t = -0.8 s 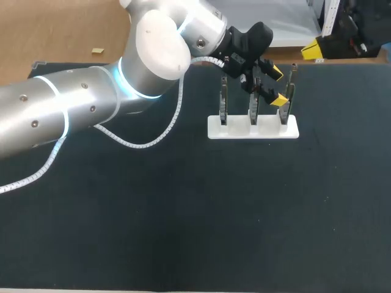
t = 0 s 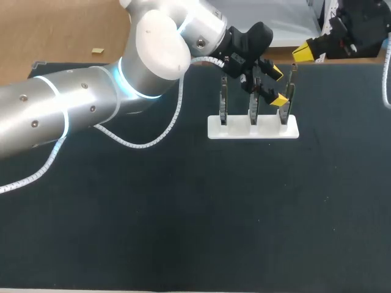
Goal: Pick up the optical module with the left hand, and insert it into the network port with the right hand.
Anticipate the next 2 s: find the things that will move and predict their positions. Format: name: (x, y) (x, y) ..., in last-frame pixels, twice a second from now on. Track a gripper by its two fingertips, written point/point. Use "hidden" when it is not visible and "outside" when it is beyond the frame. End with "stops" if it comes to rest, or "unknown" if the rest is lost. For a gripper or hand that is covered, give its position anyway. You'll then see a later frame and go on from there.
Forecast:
metal optical module: (290, 90) (290, 90) (290, 91) (290, 94) (290, 98)
robot's right gripper: (294, 58)/(294, 58) (292, 61)/(292, 61) (291, 68)/(291, 68) (291, 73)/(291, 73) (291, 77)/(291, 76)

